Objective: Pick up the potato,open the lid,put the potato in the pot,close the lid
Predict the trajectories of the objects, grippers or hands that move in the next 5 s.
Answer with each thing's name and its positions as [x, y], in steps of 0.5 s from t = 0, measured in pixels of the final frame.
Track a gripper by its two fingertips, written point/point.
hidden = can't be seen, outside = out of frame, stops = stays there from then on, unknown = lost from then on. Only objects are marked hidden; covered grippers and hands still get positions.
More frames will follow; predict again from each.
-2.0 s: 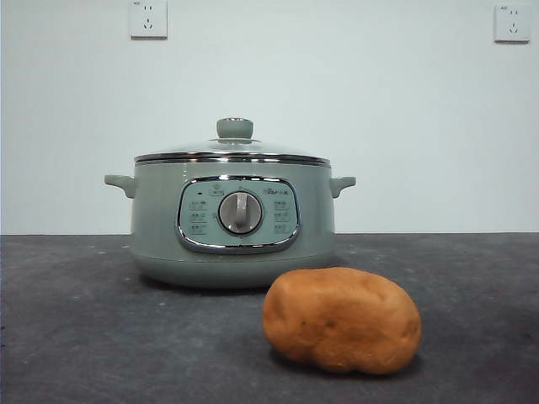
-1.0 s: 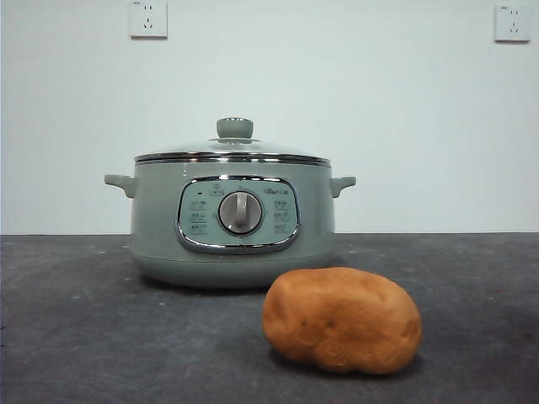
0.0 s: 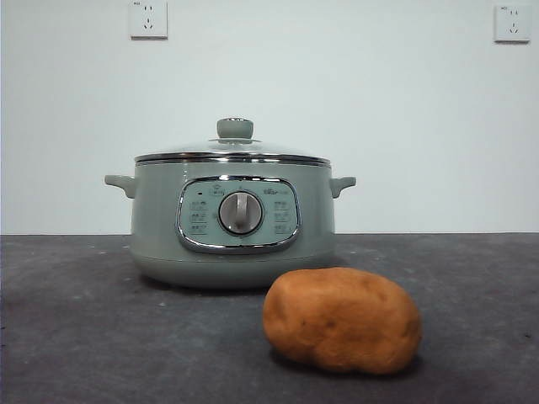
orange-brown potato: [342, 321] [342, 321] [342, 321] [342, 321] [342, 321] [341, 321] [351, 260] [392, 91] [421, 26] [423, 4] [418, 3]
left gripper: outside outside outside [44, 40]/[38, 48] [53, 88]/[44, 97] [58, 109]/[47, 119] [91, 107]/[85, 112] [169, 92]/[184, 85] [200, 118]/[242, 105] [214, 139]/[267, 128] [219, 141]/[258, 137]
right gripper: outside outside outside [399, 125]/[462, 190] [334, 212]/[390, 227] [310, 319]/[355, 299] [330, 277]/[375, 257] [359, 115]/[416, 112] outside outside outside

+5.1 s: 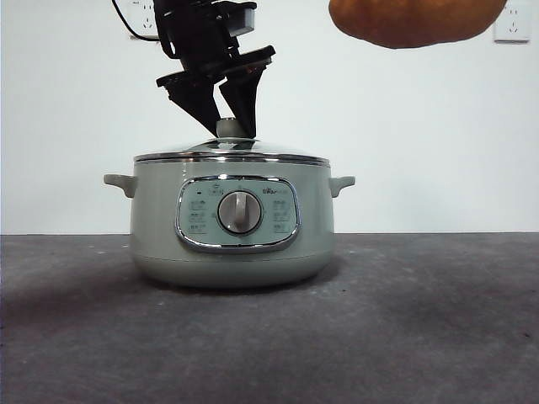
orange-brown potato: [418, 3] [386, 15] [291, 90] [244, 171] hidden hidden hidden hidden hidden hidden hidden
glass lid with green knob: [233, 147] [222, 131] [104, 83] [53, 88] [56, 88] [88, 87] [166, 88] [214, 123] [229, 145] [233, 147] [233, 147]
left gripper: [221, 140]/[253, 138] [208, 116]/[239, 114] [98, 63]/[130, 67] [41, 68]/[75, 72] [43, 68]/[77, 71] [77, 64]/[112, 66] [152, 64]/[189, 63] [202, 106]/[237, 105] [218, 136]/[250, 135] [210, 120]/[252, 113] [193, 91]/[250, 77]
right gripper: outside [354, 5]/[423, 9] [264, 92]/[324, 96] [222, 176]/[264, 178] [210, 186]/[280, 196] outside outside outside outside outside outside

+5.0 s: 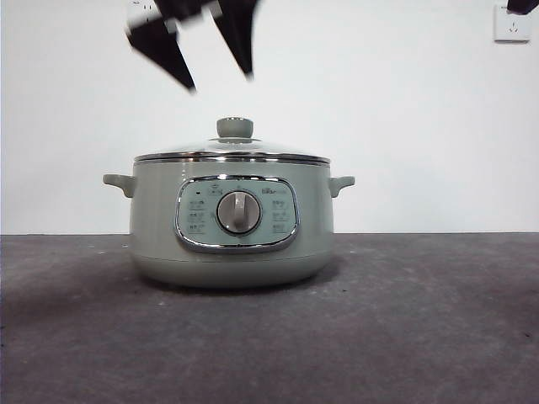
left gripper: [193, 91]/[250, 77] outside outside [0, 50]/[31, 38] outside outside outside outside outside outside outside

